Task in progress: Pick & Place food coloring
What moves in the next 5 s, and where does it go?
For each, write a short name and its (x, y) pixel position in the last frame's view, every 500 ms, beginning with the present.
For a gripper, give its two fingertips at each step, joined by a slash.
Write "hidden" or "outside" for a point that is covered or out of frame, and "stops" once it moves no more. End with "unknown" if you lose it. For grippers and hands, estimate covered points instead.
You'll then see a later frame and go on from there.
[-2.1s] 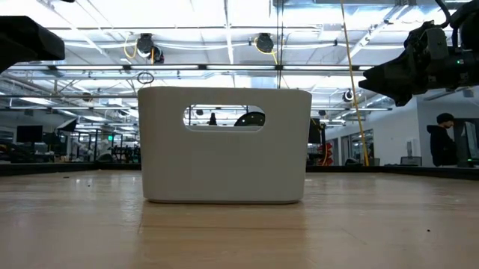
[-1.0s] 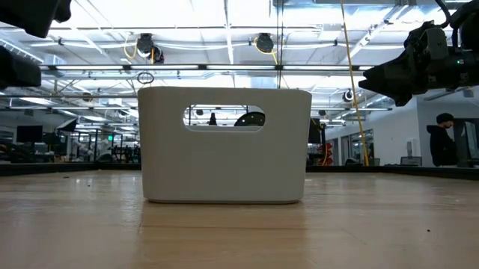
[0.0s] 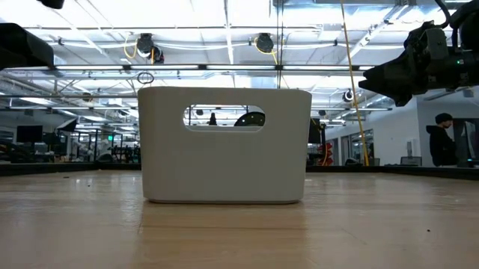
yellow food coloring bottle: hidden hidden hidden hidden (78, 67) (135, 88) (207, 114) hidden hidden hidden hidden
robot's left gripper: outside outside outside outside (30, 92)/(11, 88) (187, 70)/(184, 69) (209, 111)/(207, 110) (205, 133)/(203, 132) (199, 152)/(197, 151) (202, 152)/(200, 152) (203, 158)/(201, 158)

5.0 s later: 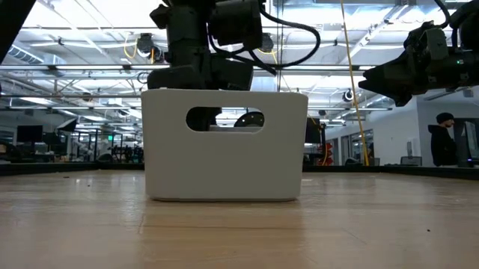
robot's left gripper: (203, 158)/(201, 158) (205, 158)/(201, 157) (211, 139)/(207, 137) (129, 85)/(122, 75) outside outside outside outside outside outside outside

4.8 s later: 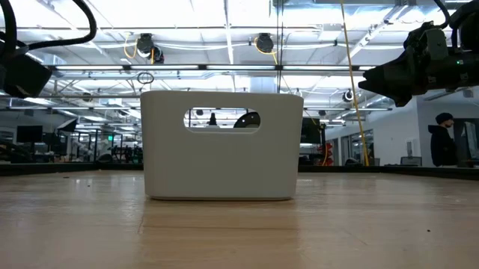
grey food coloring bottle: hidden hidden hidden hidden (93, 88) (189, 81) hidden hidden hidden hidden hidden
robot's left gripper: outside outside outside outside (109, 75)/(113, 71) (197, 103)/(200, 101) (185, 134)/(188, 133) (187, 137)/(190, 137) (187, 157)/(190, 157) (182, 166)/(185, 167) (178, 169)/(185, 171)

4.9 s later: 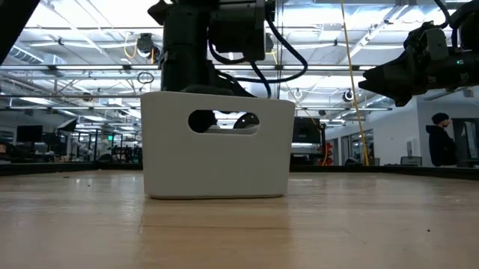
robot's left gripper: (178, 169)/(185, 172) (178, 168)/(185, 170) (184, 160)/(191, 160) (183, 111)/(189, 104) outside outside outside outside outside outside outside

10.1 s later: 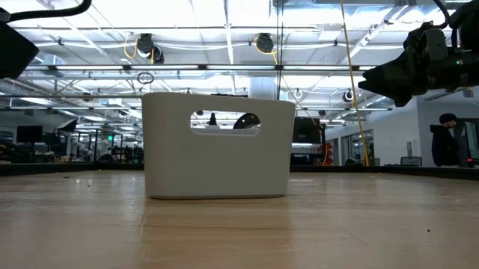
orange food coloring bottle: hidden hidden (127, 63) (157, 83) hidden hidden hidden hidden hidden hidden hidden
robot's left gripper: outside outside (49, 68)/(53, 64) (176, 79)/(178, 76) (175, 129)/(177, 128) (172, 152)/(174, 152) (172, 153)/(175, 153) (168, 163)/(170, 163) (164, 163)/(173, 163) (166, 155)/(177, 153) (152, 137)/(163, 135)

